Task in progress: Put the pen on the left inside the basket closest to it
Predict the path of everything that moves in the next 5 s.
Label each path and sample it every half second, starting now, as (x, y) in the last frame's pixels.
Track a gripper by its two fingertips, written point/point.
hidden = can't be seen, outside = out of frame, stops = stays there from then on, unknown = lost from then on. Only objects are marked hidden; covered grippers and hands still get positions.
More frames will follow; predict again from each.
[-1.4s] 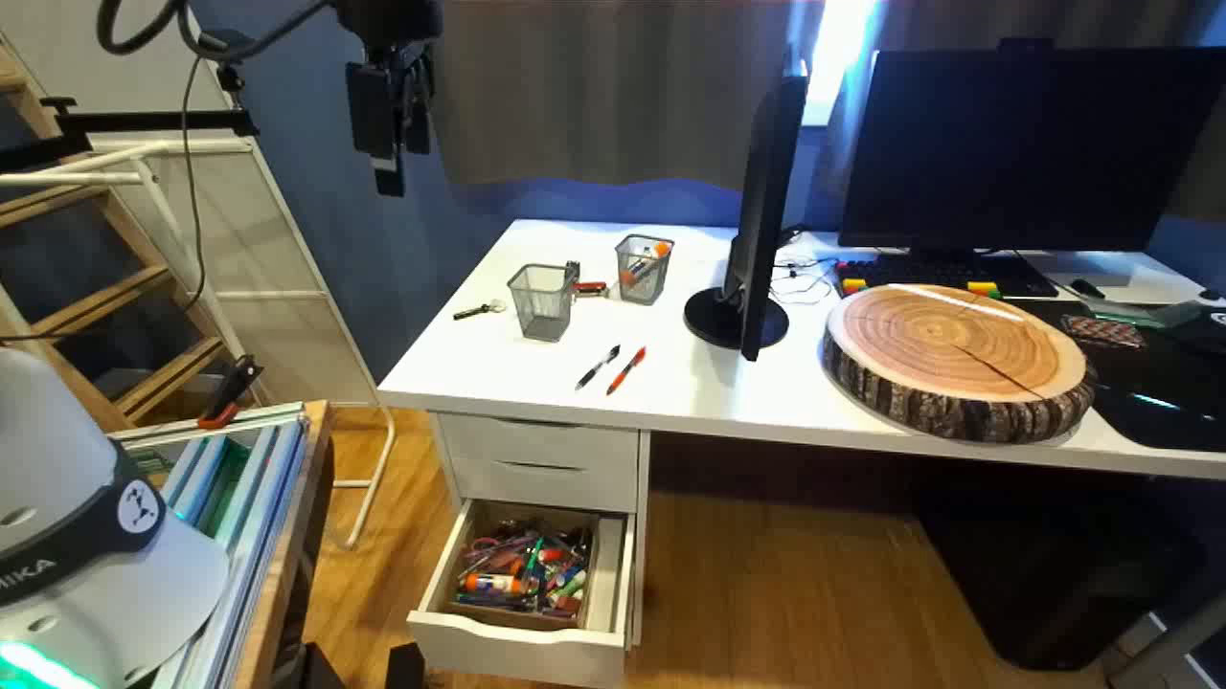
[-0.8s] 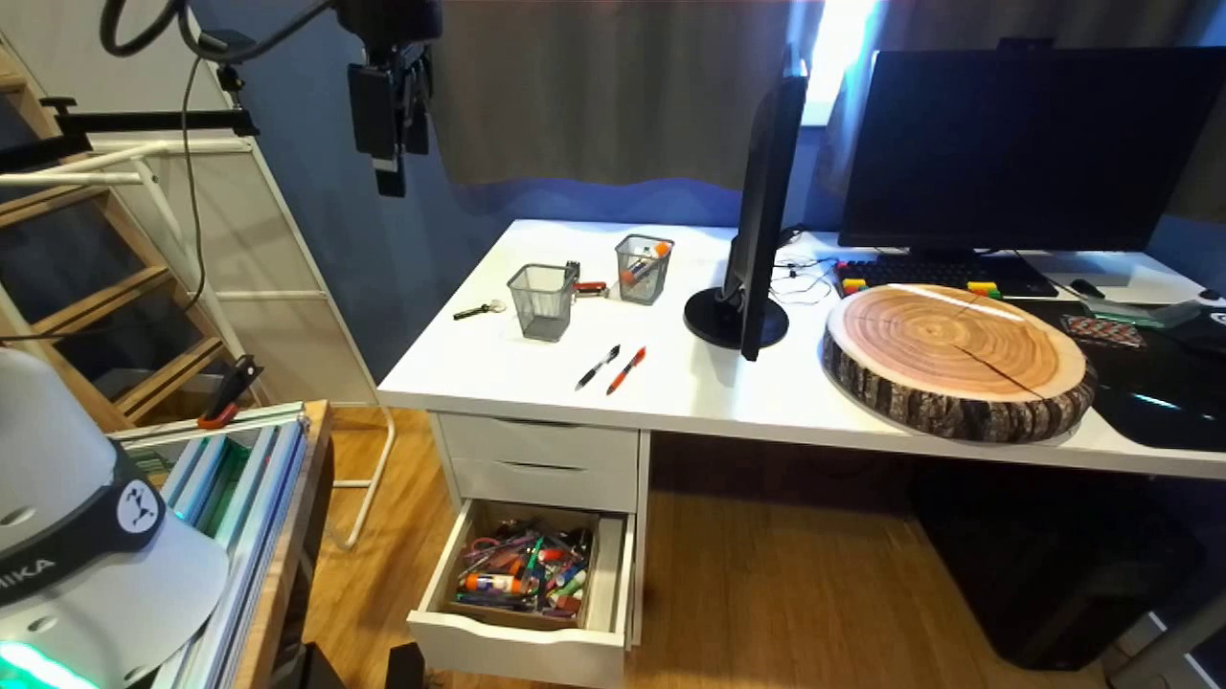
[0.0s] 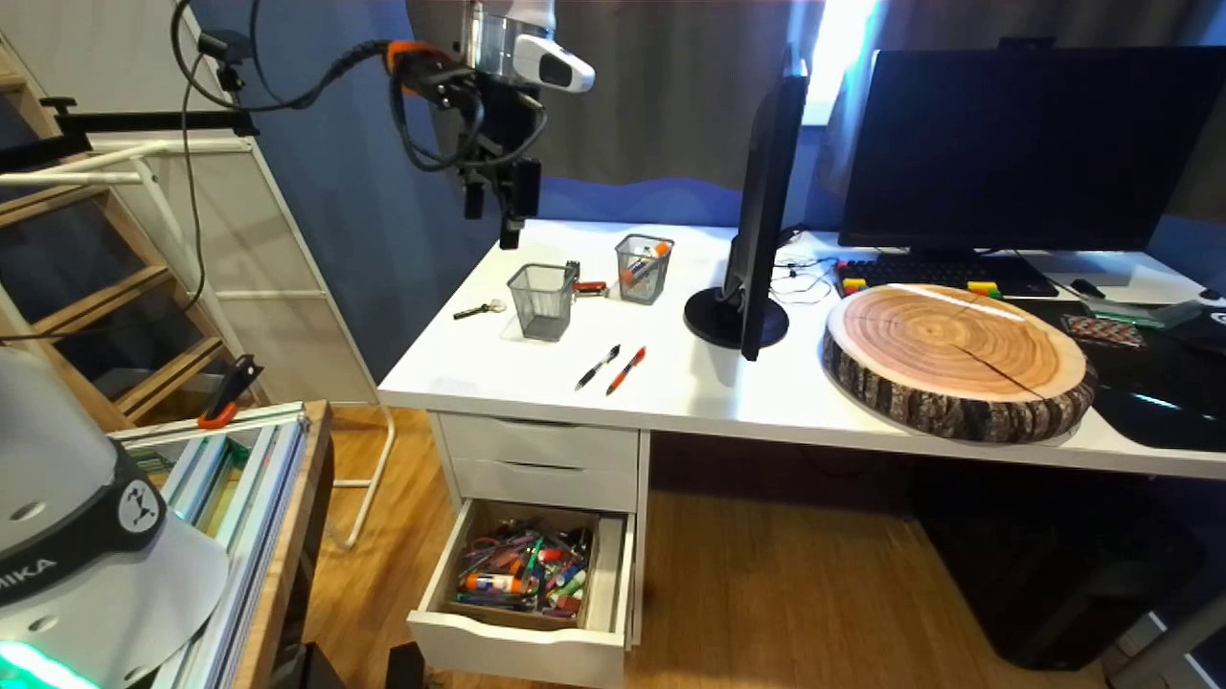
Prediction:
gripper: (511, 248)/(478, 221) (547, 269)/(503, 247) (550, 267)/(506, 245) (585, 291)/(538, 270) (593, 335)/(544, 315) (596, 360)/(548, 341) (602, 367)/(555, 350) (597, 374)/(563, 361) (601, 378)/(563, 362) (597, 378)/(569, 367) (586, 377)/(579, 374)

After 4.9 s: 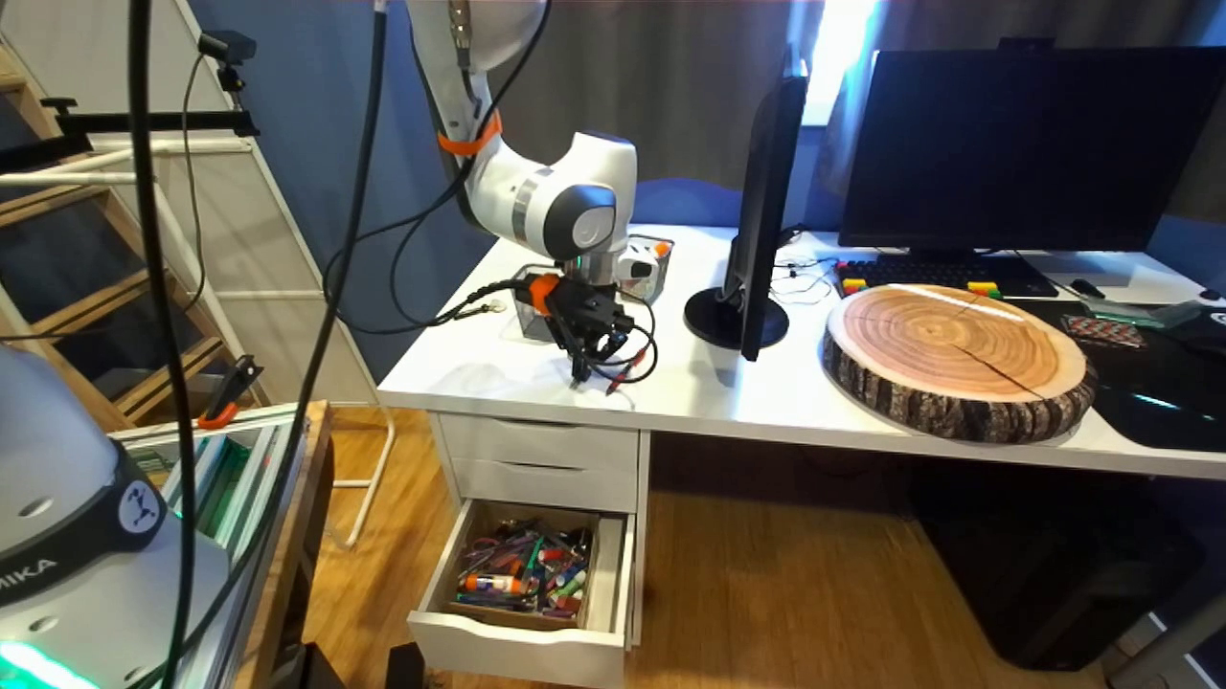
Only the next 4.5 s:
black pen: (590, 366) (598, 343) (596, 312) (570, 278) (545, 265) (534, 264) stops
gripper: (586, 377)/(579, 374) (590, 371)/(584, 369) (605, 320)/(598, 319) (572, 283)/(565, 282) (543, 273)/(536, 272) (533, 274)/(526, 273) (531, 280)/(524, 279) (533, 282)/(526, 281) (547, 282)/(519, 276) (566, 250)/(513, 242)

